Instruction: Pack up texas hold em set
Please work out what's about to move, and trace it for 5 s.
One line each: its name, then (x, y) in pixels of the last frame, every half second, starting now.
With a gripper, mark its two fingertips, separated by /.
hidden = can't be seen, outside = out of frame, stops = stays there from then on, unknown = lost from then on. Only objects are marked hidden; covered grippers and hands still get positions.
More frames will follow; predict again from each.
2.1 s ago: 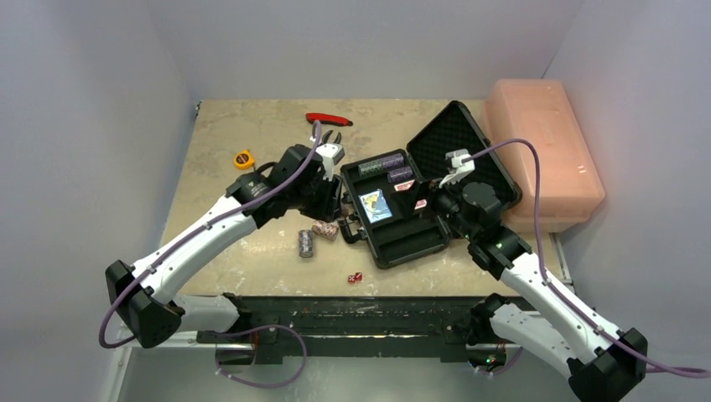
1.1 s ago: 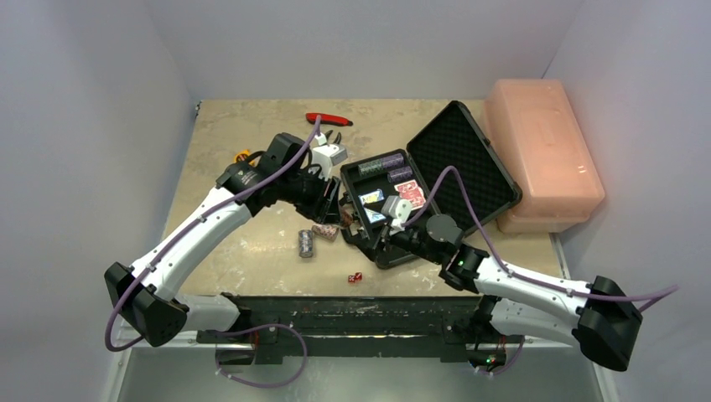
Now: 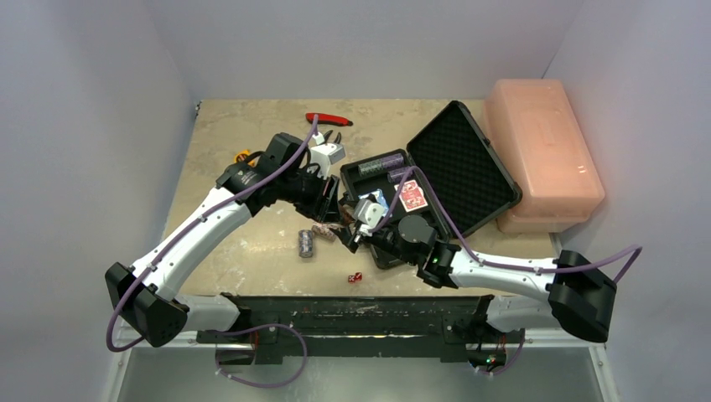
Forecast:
brown poker chip stack: (347, 213) (347, 213) (345, 213) (345, 213) (340, 219) (335, 221) (343, 209) hidden hidden hidden hidden
robot's left gripper: (333, 214)/(342, 219) (333, 215)/(342, 220) (334, 215)/(343, 220) (335, 215)/(343, 220) (327, 210)/(345, 222) (307, 193)/(333, 208) (278, 179)/(310, 191) (259, 175)/(294, 183) (257, 174)/(291, 182) stops
robot's right gripper: (330, 228)/(344, 204) (331, 224)/(344, 203) (330, 224)/(343, 205) (332, 222)/(340, 208) (326, 229)/(335, 216) (327, 229)/(336, 217) (334, 220)/(346, 211) (345, 206)/(358, 204) (344, 193)/(358, 195) (335, 184)/(348, 190) (333, 174)/(344, 183)

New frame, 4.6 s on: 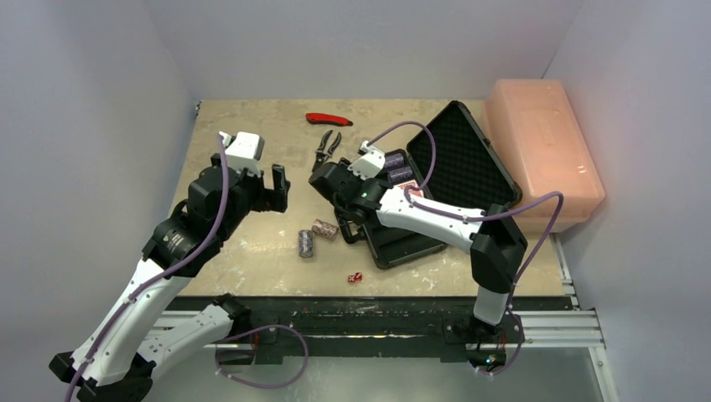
robot's right gripper: (332, 182)/(344, 188) (331, 170)/(341, 180) (332, 170)/(341, 181) (351, 162)/(358, 173) (364, 172)/(370, 183) (368, 175)/(373, 187) (370, 172)/(375, 183) (373, 172)/(377, 184) (371, 170)/(377, 186) (370, 168)/(377, 185) (368, 164)/(377, 186)

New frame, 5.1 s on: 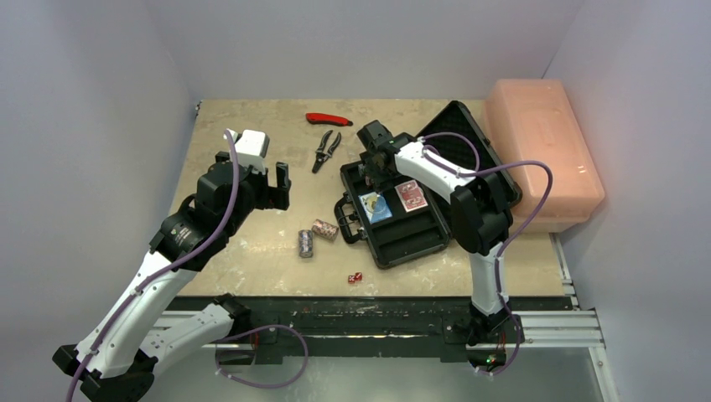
robot's left gripper: (255, 174)/(290, 181) (255, 174)/(289, 181) (255, 174)/(289, 181) (255, 174)/(289, 181) (254, 174)/(288, 181) (253, 174)/(288, 181) (257, 175)/(291, 183) (260, 177)/(294, 186) (259, 191)/(292, 199) (248, 190)/(282, 198) (246, 190)/(280, 197)
robot's right gripper: (368, 164)/(377, 185) (368, 164)/(377, 185) (369, 164)/(378, 185) (376, 153)/(384, 175) (380, 148)/(393, 174) (384, 135)/(406, 158) (396, 158)/(427, 167) (384, 193)/(411, 190) (356, 237)/(380, 225) (344, 262)/(364, 248) (341, 272)/(356, 263)

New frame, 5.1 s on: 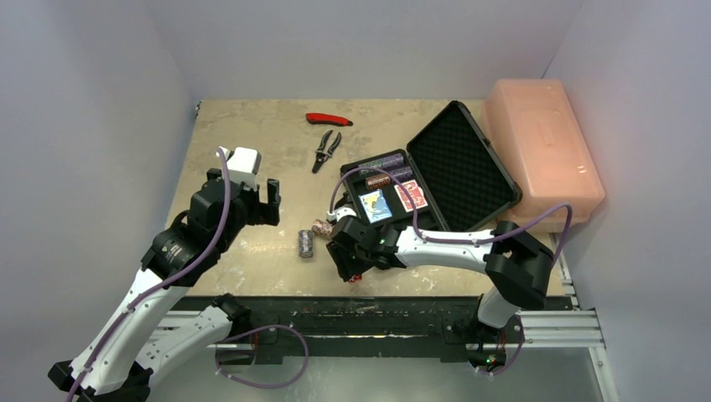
robot's right gripper: (340, 274)/(355, 265) (345, 273)/(357, 266) (350, 271)/(362, 265) (352, 271)/(362, 266) (353, 272)/(362, 268) (355, 275)/(363, 271) (356, 276)/(362, 272) (357, 276)/(363, 273) (358, 276)/(362, 274) (358, 276)/(362, 274) (351, 265)/(356, 263)

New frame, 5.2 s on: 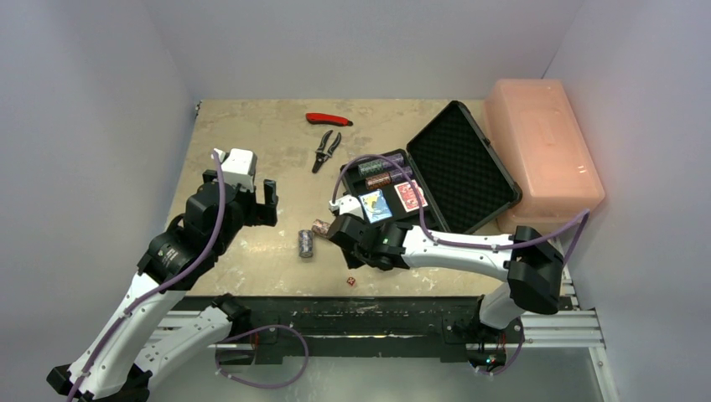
robot's right gripper: (347, 256)/(352, 254) (350, 236)/(355, 234) (351, 223)/(356, 221) (355, 206)/(359, 204) (361, 181)/(366, 179) (352, 169)/(356, 168) (351, 161)/(355, 159) (350, 164)/(355, 163) (352, 164)/(356, 163) (352, 168)/(357, 167) (351, 170)/(356, 169)

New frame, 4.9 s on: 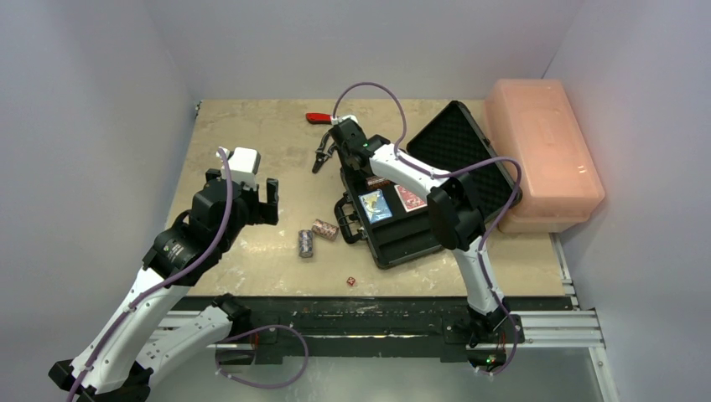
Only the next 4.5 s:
robot's right gripper: (352, 170)/(356, 169) (349, 171)/(358, 168) (351, 162)/(361, 159) (361, 179)/(374, 175) (357, 202)/(374, 191) (348, 242)/(367, 224) (337, 268)/(355, 244) (334, 289)/(348, 263) (335, 295)/(347, 270) (340, 294)/(351, 275)

